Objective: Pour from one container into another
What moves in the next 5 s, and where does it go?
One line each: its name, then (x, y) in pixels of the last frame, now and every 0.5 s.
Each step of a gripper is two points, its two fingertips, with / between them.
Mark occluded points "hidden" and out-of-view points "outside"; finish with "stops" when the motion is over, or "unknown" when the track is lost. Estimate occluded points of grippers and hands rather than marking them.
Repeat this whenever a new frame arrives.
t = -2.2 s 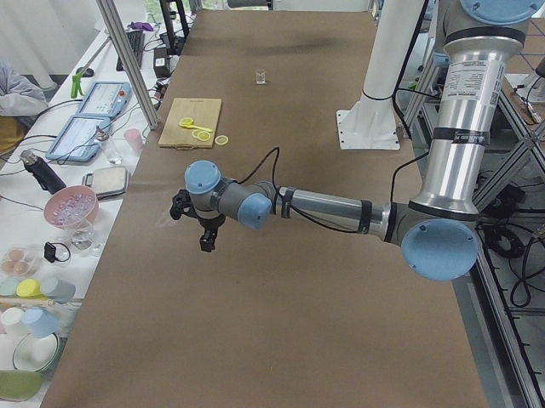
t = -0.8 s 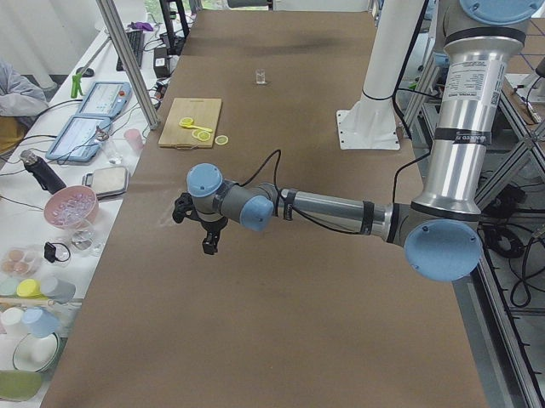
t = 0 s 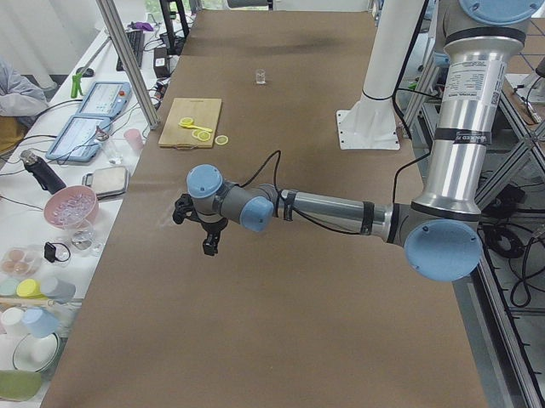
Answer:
robot's left gripper: (215, 252)/(224, 227) (215, 248)/(225, 224) (215, 245)/(225, 222) (215, 243)/(226, 220) (212, 224)/(228, 207) (212, 214)/(231, 199) (208, 205)/(228, 194) (206, 199)/(226, 189) (208, 198)/(227, 187) (222, 204)/(235, 190) (252, 207)/(259, 188)
robot's right gripper: (271, 11)/(273, 3) (271, 11)/(273, 3) (271, 11)/(273, 3) (271, 11)/(273, 3) (262, 11)/(262, 4) (258, 16)/(255, 10) (259, 31)/(252, 26) (259, 40)/(249, 36) (266, 43)/(253, 41) (270, 47)/(255, 45) (270, 51)/(255, 49)

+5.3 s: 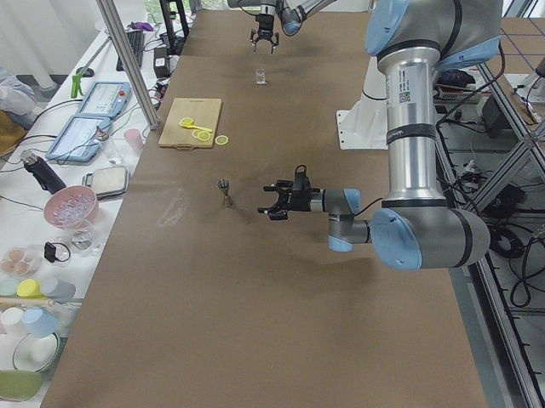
metal jigger: (225, 193) (225, 193) (225, 193) (225, 193) (225, 193) (225, 193) (225, 193) (225, 193) (225, 186) (224, 167) (224, 141)
robot's left gripper: (258, 209)/(263, 190) (256, 214)/(258, 196) (253, 207)/(254, 189) (248, 205)/(246, 188) (237, 202)/(235, 185) (227, 202)/(224, 186) (224, 202)/(222, 188) (223, 202)/(221, 190) (221, 194)/(220, 190) (220, 174)/(220, 170) (219, 141)/(220, 138)
robot's right gripper: (271, 56)/(255, 54) (267, 65)/(252, 63) (270, 71)/(255, 70) (271, 74)/(255, 74) (265, 77)/(250, 76) (265, 79)/(250, 78) (265, 80)/(251, 79) (266, 81)/(253, 81) (267, 82)/(255, 82) (265, 82)/(257, 82) (262, 79)/(253, 79)

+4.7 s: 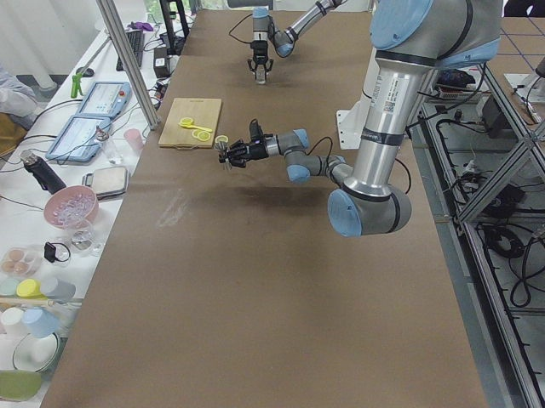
metal jigger: (224, 156) (225, 129) (228, 114) (234, 102) (242, 92) (260, 90) (262, 83) (265, 76) stops
small clear glass cup: (261, 76) (255, 70) (250, 59) (251, 55) (253, 52) (256, 50) (259, 53) (262, 56) (263, 52) (263, 48) (263, 43)
robot's left gripper: (219, 160)/(219, 156) (221, 134)/(222, 131) (224, 121)/(225, 118) (233, 110)/(234, 107) (238, 99)/(240, 95) (256, 97)/(258, 95) (261, 90)/(264, 87) (262, 80)/(264, 78) stops
robot's right gripper: (265, 82)/(256, 82) (259, 76)/(251, 75) (254, 66)/(245, 65) (253, 60)/(244, 58) (257, 58)/(248, 57) (260, 57)/(251, 56) (260, 61)/(251, 59) (265, 65)/(256, 63) (271, 59)/(261, 58) (270, 52)/(260, 51) (267, 50)/(257, 49)

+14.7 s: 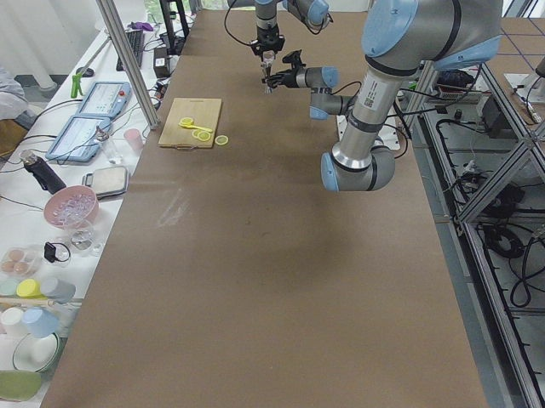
metal jigger: (267, 76) (267, 76) (267, 76) (265, 76) (262, 74) (258, 74) (253, 81) (250, 93) (248, 105) (245, 119) (247, 144)
small clear glass cup: (269, 57) (269, 51) (269, 46) (268, 40) (266, 34) (265, 31) (266, 35) (264, 40) (262, 46) (260, 51) (260, 54)
robot's left gripper: (263, 81)/(265, 79) (263, 80)/(265, 78) (263, 81)/(265, 79) (263, 80)/(265, 78) (261, 79)/(264, 77) (253, 76)/(256, 75) (248, 84)/(251, 82) (244, 94)/(247, 93) (241, 111)/(244, 109) (242, 122)/(245, 120) (249, 147)/(253, 144)
robot's right gripper: (273, 61)/(263, 63) (273, 60)/(262, 62) (274, 54)/(263, 56) (273, 45)/(263, 47) (271, 38)/(261, 39) (269, 39)/(259, 39) (272, 41)/(262, 42) (270, 45)/(261, 46) (266, 52)/(257, 53) (265, 57)/(257, 58) (266, 61)/(258, 63)

